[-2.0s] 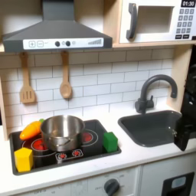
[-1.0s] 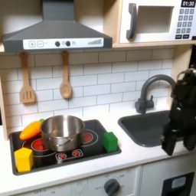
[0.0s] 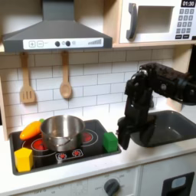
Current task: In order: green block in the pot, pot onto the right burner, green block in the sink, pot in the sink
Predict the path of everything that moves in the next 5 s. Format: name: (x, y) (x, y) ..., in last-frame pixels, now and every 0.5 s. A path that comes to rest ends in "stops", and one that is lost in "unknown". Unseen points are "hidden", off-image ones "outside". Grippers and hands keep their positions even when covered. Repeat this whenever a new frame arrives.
green block: (110, 142) (110, 142) (110, 142) (110, 142) (110, 142) (110, 142) (110, 142) (112, 143) (115, 143) (112, 123) (104, 112)
gripper: (134, 139) (125, 138) (121, 131) (115, 129) (112, 130) (112, 133) (111, 137) (112, 141) (113, 141) (112, 122) (102, 106)

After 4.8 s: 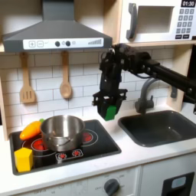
green block: (109, 111) (97, 112) (86, 113) (74, 113) (69, 119) (64, 127) (62, 131) (62, 131) (63, 131) (66, 132) (71, 131)
silver metal pot: (63, 133) (63, 133) (63, 133) (63, 133) (63, 133) (63, 133) (63, 133) (63, 133) (64, 134) (68, 134) (73, 134)
gripper: (108, 110) (92, 103) (80, 105) (72, 110) (69, 113) (71, 117) (73, 122) (74, 124) (78, 124) (84, 124) (87, 124)

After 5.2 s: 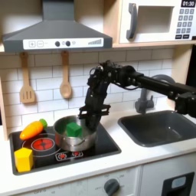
green block: (74, 131) (79, 131) (84, 132) (87, 133) stops
silver metal pot: (75, 133) (80, 133) (85, 135) (89, 135) stops
gripper: (90, 124) (95, 125) (100, 127) (102, 123) (95, 119) (93, 120) (91, 124) (91, 125) (90, 126) (89, 128) (88, 131)

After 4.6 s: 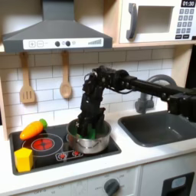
green block: (87, 133) (87, 132) (88, 131) (93, 124) (101, 115) (111, 108) (126, 112) (141, 115) (145, 118) (146, 121) (147, 133)
gripper: (88, 128) (88, 132) (88, 131) (90, 122) (99, 111) (113, 104) (133, 107) (144, 111) (146, 115) (147, 118) (148, 122)

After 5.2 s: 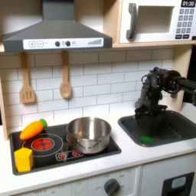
silver metal pot: (89, 135) (89, 135) (89, 135) (89, 135) (89, 135) (89, 135) (89, 135) (91, 131) (93, 126) (95, 121) (109, 116)
gripper: (148, 122) (145, 118) (133, 112) (122, 110) (114, 114) (111, 121) (108, 129) (110, 134) (112, 130) (112, 118) (125, 110)

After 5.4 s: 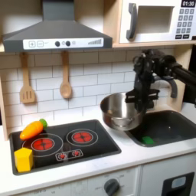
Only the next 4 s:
silver metal pot: (122, 111) (137, 115) (151, 118) (156, 120) (157, 123) (160, 127) (157, 132) stops
gripper: (138, 107) (155, 110) (168, 114) (175, 117) (174, 120) (174, 118) (175, 115) (173, 108) (171, 107)

